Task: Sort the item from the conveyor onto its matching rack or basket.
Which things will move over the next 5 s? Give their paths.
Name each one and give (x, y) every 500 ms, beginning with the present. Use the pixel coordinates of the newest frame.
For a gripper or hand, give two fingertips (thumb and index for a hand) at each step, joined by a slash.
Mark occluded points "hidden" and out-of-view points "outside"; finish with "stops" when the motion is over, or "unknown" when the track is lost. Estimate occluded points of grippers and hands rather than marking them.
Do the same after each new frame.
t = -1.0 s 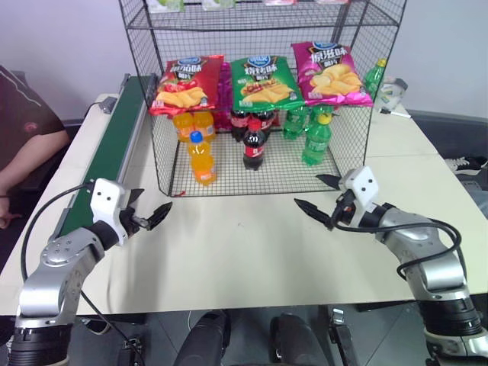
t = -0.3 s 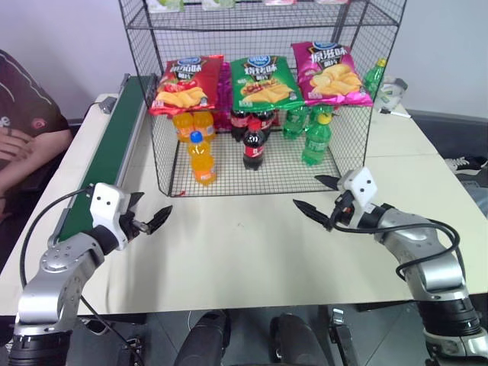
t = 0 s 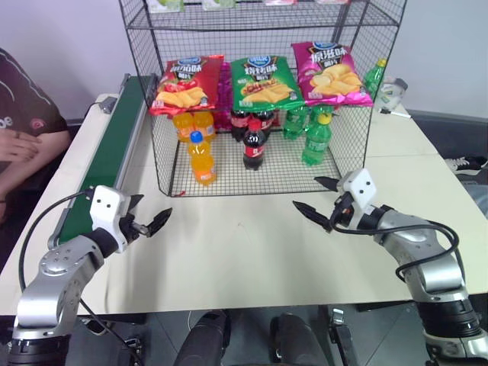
orange soda bottle with blue cap: (201, 159) (186, 148) (141, 117) (95, 85) (116, 59) (120, 66) (117, 72) (113, 80) (107, 89) (102, 99) (98, 108)
left gripper: (143, 195)/(172, 207) (135, 191)/(166, 202) (113, 184)/(149, 191) (91, 176)/(133, 179) (55, 168)/(103, 167) (48, 172)/(97, 170) (50, 176)/(98, 174) (51, 180)/(100, 179) (54, 184)/(102, 182) (57, 186)/(105, 185) (59, 187)/(107, 185)
right gripper: (292, 201)/(313, 178) (290, 200)/(312, 177) (284, 199)/(306, 175) (279, 197)/(300, 174) (271, 197)/(292, 172) (264, 197)/(286, 172) (264, 195)/(284, 170) (261, 194)/(282, 170) (256, 199)/(276, 174) (252, 200)/(272, 176) (252, 200)/(272, 175)
hand on the left: (40, 141)/(37, 150) (41, 86)/(57, 107) (55, 72)/(68, 81) (69, 59)/(79, 56) (103, 44)/(112, 36) (109, 48)/(118, 41) (27, 94)/(22, 112) outside outside outside outside
hand on the right: (1, 222)/(4, 217) (1, 225)/(7, 220) (1, 226)/(6, 221) (1, 227)/(5, 222) (1, 229)/(2, 225) (1, 227)/(6, 222) (2, 226)/(7, 221) outside (1, 243)/(11, 248) (1, 251)/(12, 244) (1, 246)/(4, 255)

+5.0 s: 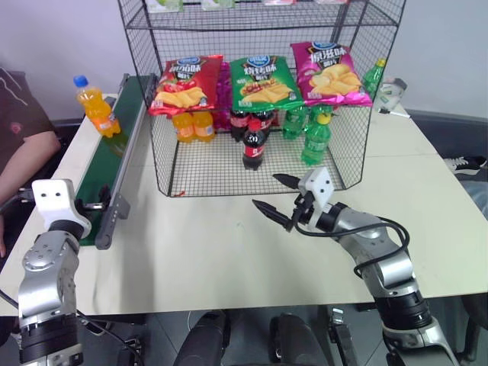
orange soda bottle with blue cap: (98, 108) (91, 121) (83, 136) (75, 151) (66, 165) (60, 182) (65, 175) (133, 157) (201, 158) stops
left gripper: (59, 187)/(107, 185) (60, 186)/(108, 185) (60, 186)/(108, 185) (53, 182)/(99, 180) (41, 175)/(82, 171) (46, 175)/(75, 170) (46, 168)/(75, 163) (116, 152)/(143, 148) (188, 153)/(211, 151) (191, 151)/(213, 149) (181, 150)/(210, 148)
right gripper: (252, 200)/(272, 175) (252, 197)/(273, 172) (252, 196)/(273, 171) (251, 197)/(271, 172) (251, 197)/(271, 172) (250, 197)/(271, 172) (250, 197)/(271, 172) (255, 193)/(277, 169) (261, 189)/(283, 165) stops

